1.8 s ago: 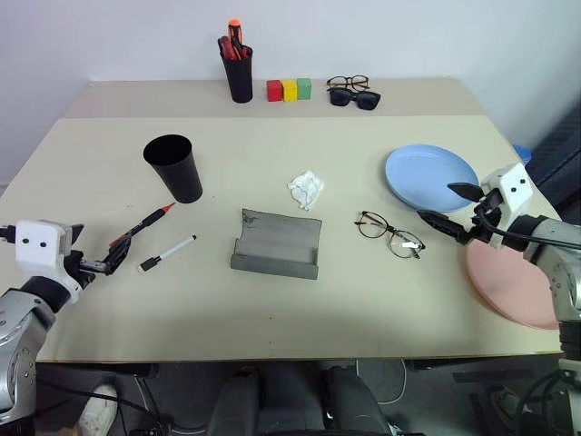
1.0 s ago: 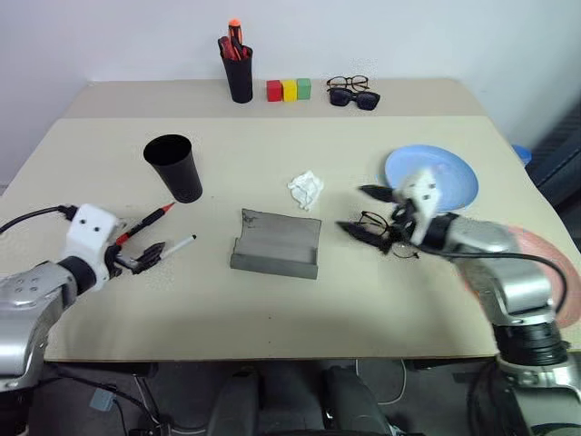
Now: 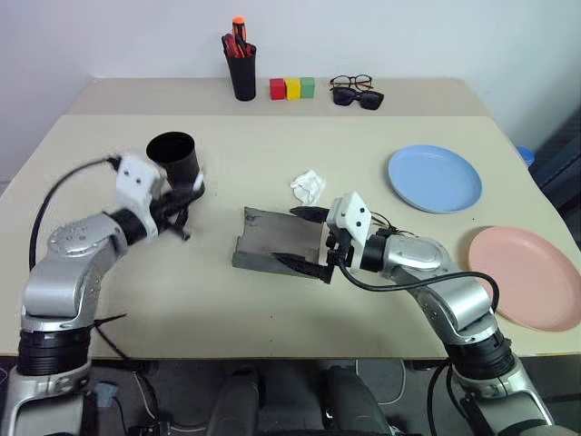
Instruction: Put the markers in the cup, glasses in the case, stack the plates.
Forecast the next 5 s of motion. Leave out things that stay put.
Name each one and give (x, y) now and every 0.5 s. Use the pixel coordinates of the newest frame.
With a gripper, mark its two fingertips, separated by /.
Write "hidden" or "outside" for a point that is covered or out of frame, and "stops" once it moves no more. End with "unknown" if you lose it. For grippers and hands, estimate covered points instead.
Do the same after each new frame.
white marker with black cap: (188, 202) (143, 95) (166, 149) hidden hidden hidden hidden hidden hidden hidden (177, 170)
red and black marker: hidden (141, 226) (141, 226) (137, 226) (135, 226) (133, 230) (79, 116) (105, 100) (145, 133) (172, 150) (184, 156)
left gripper: (196, 183)/(203, 186) (135, 76)/(144, 75) (127, 100)/(155, 100) (85, 155)/(130, 158) (105, 201)/(140, 209) (141, 213)/(149, 214) (68, 88)/(76, 85) (90, 69)/(97, 67) (134, 106)/(142, 105) (145, 102)/(168, 107) (211, 166)/(230, 196)
right gripper: (271, 253)/(290, 211) (237, 190)/(266, 151) (238, 184)/(268, 147) (239, 183)/(270, 148) (236, 191)/(266, 155) (234, 197)/(264, 161) (230, 201)/(258, 163) (227, 193)/(258, 155) (230, 188)/(261, 152) (246, 195)/(274, 157) (288, 207)/(311, 167)

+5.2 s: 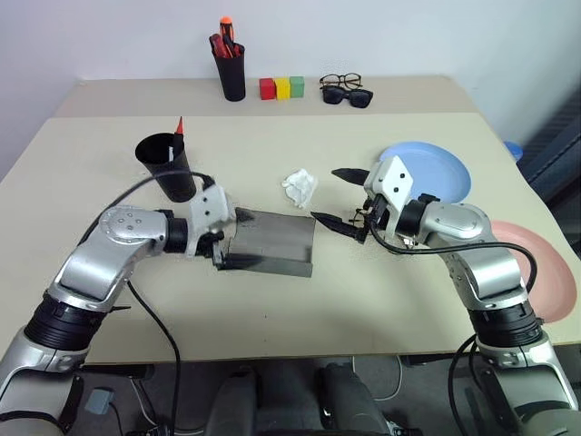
thin-rimmed round glasses: (389, 235) (389, 235) (388, 235) (384, 231) (387, 228) (404, 216) (407, 214) (405, 217) (403, 220) (397, 214) (346, 228)
left gripper: (254, 216)/(263, 260) (260, 257)/(265, 268) (265, 248)/(272, 261) (272, 223)/(280, 249) (254, 225)/(266, 250) (236, 219)/(249, 243) (244, 226)/(258, 249) (247, 229)/(260, 252) (250, 231)/(262, 255) (244, 226)/(257, 250) (221, 221)/(236, 244)
right gripper: (310, 213)/(330, 172) (317, 223)/(338, 183) (336, 229)/(356, 190) (379, 233)/(399, 204) (384, 223)/(392, 217) (381, 220)/(388, 214) (401, 223)/(408, 207) (400, 223)/(407, 210) (402, 219)/(406, 212) (398, 212)/(402, 207) (350, 225)/(357, 219)

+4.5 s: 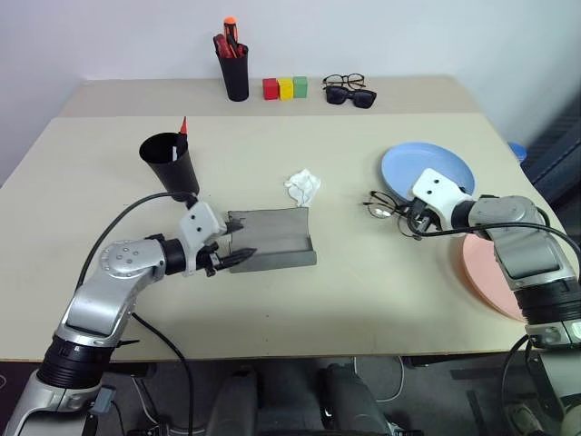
grey glasses case: (271, 240) (270, 241) (269, 242) (269, 242) (272, 244) (274, 253) stops
thin-rimmed round glasses: (397, 214) (346, 228) (295, 241) (267, 249) (270, 248) hidden hidden hidden hidden hidden hidden
blue plate: (429, 177) (429, 177) (429, 177) (429, 177) (429, 177) (429, 177) (429, 177) (461, 188) (532, 218) (523, 259) (520, 269)
left gripper: (244, 226)/(257, 250) (221, 221)/(236, 244) (197, 216)/(216, 238) (202, 204)/(218, 221) (252, 194)/(257, 198) (253, 238)/(258, 243) (250, 226)/(254, 231) (260, 222)/(263, 226) (282, 224)/(286, 228) (263, 216)/(267, 220) (212, 224)/(216, 227)
right gripper: (398, 212)/(402, 207) (350, 225)/(357, 219) (303, 237)/(311, 232) (285, 248)/(283, 234) (314, 252)/(319, 217) (325, 218)/(338, 188) (371, 206)/(377, 190) (417, 217)/(421, 208) (495, 251)/(501, 244) (413, 231)/(434, 209) (311, 209)/(332, 186)

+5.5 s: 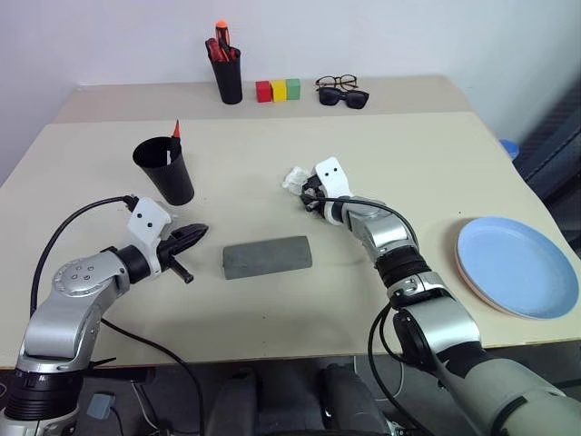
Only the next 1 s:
crumpled white tissue: (297, 183) (383, 182) (516, 249)
left gripper: (204, 224)/(208, 229) (287, 230)/(290, 234) (320, 243)/(323, 249)
right gripper: (300, 194)/(304, 186) (398, 199)/(403, 193) (495, 272)/(517, 262)

